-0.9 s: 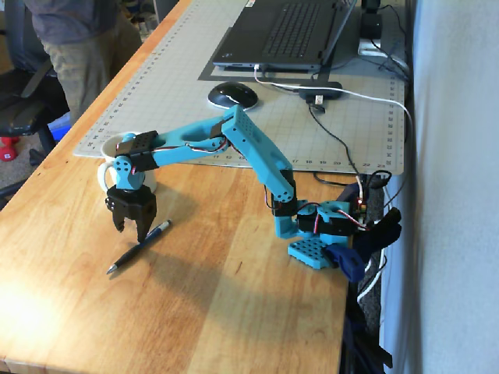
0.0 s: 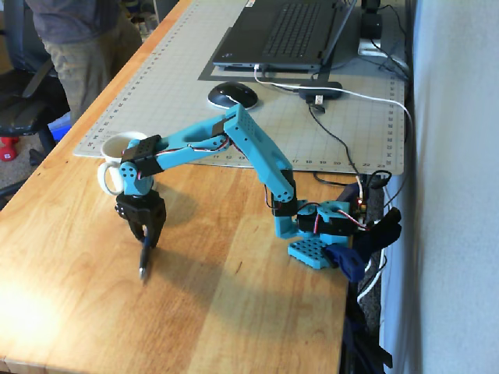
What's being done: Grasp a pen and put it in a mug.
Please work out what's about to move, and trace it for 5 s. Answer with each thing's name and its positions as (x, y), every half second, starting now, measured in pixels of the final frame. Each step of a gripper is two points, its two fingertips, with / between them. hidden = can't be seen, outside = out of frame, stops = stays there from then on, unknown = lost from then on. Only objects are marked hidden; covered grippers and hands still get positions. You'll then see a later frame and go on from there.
dark pen with silver ends: (146, 248) (146, 248) (146, 248) (135, 233) (122, 185) (130, 131) (114, 76) (104, 62) (106, 83) (119, 125) (120, 157)
black robot gripper: (142, 241)/(153, 248) (143, 242)/(153, 248) (144, 243)/(153, 248) (135, 229)/(142, 233) (122, 183)/(128, 187) (127, 129)/(133, 132) (107, 73)/(111, 73) (98, 62)/(101, 61) (101, 84)/(103, 82) (114, 124)/(116, 121) (109, 116)/(114, 112)

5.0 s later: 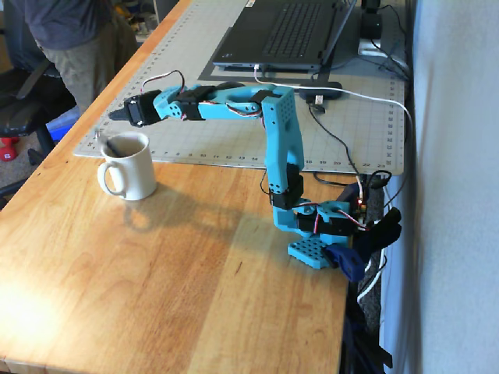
dark pen with silver ends: (120, 157) (123, 165) stops
black robot gripper: (109, 116)/(114, 112) (101, 112)/(114, 119) (113, 127)/(125, 139) (155, 161)/(165, 171) (198, 190)/(209, 197) (218, 205)/(230, 212) (222, 210)/(234, 217) (221, 214)/(232, 220) (222, 222)/(233, 228) (223, 222)/(232, 228) (228, 223)/(232, 228)

